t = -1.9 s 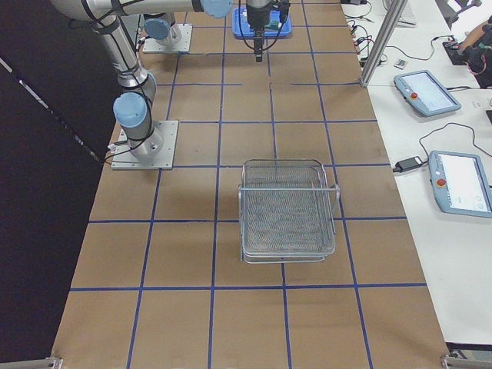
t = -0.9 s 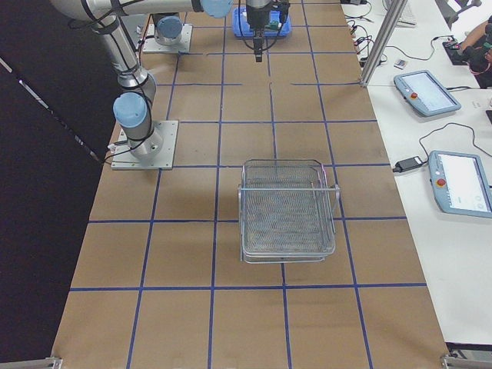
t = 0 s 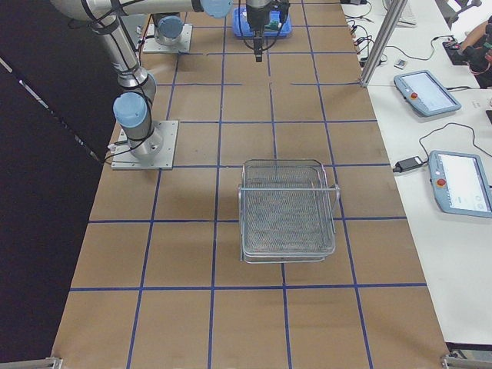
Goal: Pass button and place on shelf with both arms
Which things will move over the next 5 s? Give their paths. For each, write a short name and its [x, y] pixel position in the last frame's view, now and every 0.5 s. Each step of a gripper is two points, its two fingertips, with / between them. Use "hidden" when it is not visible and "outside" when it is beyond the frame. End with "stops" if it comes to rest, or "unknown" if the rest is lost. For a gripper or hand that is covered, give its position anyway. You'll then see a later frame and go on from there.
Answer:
robot's left gripper: [250, 18]/[249, 24] [252, 19]/[251, 23] [253, 18]/[252, 22] [253, 10]/[253, 14] [253, 3]/[254, 4] [260, 7]/[261, 2] [260, 11]/[260, 1] [258, 16]/[258, 6] stops
robot's right gripper: [260, 46]/[259, 61] [260, 46]/[259, 61] [260, 46]/[259, 61] [262, 46]/[260, 61] [266, 53]/[265, 69] [269, 69]/[266, 87] [270, 57]/[266, 79] [266, 33]/[261, 59] [267, 19]/[263, 47] [257, 22]/[254, 48] [260, 13]/[255, 37]

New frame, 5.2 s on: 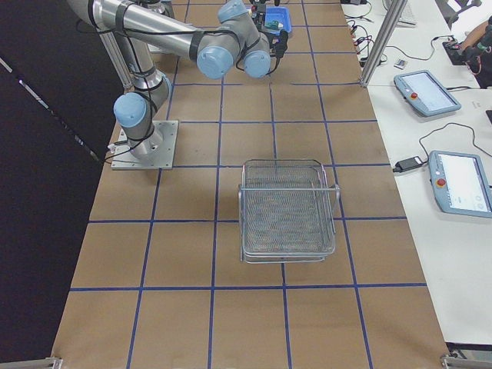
red push button with black body: hidden hidden hidden hidden hidden hidden [256, 73] [261, 93] [268, 124] [275, 155] [276, 174]
robot's left gripper: [256, 18]/[257, 7] [256, 18]/[256, 7] [256, 17]/[256, 7] [256, 17]/[256, 7] [256, 19]/outside [258, 17]/outside [275, 16]/[278, 1] [275, 13]/[279, 12] outside outside outside
robot's right gripper: [260, 10]/[256, 35] [260, 5]/[256, 29] [257, 9]/[255, 25] [256, 13]/[255, 22] [256, 13]/[255, 23] [255, 14]/[254, 23] [251, 34]/[252, 44] [255, 78]/[257, 87] [270, 115]/[274, 122] [277, 146]/[282, 153] [273, 156]/[278, 163]

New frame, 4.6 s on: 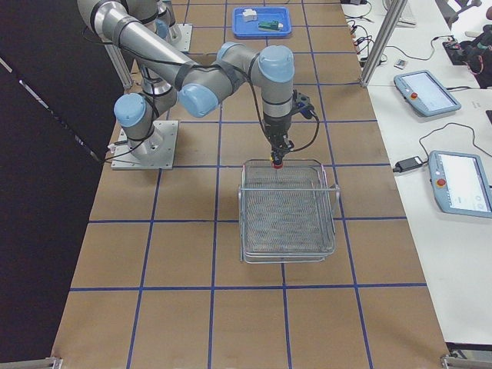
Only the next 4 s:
red push button with black body: [277, 162] [275, 177] [274, 188] stops
robot's right gripper: [276, 149]/[280, 156] [272, 157]/[277, 164] [273, 159]/[279, 168] [268, 146]/[275, 158] [254, 97]/[265, 116] [253, 59]/[261, 75] [252, 41]/[253, 57] [256, 38]/[256, 53] [259, 37]/[258, 52]

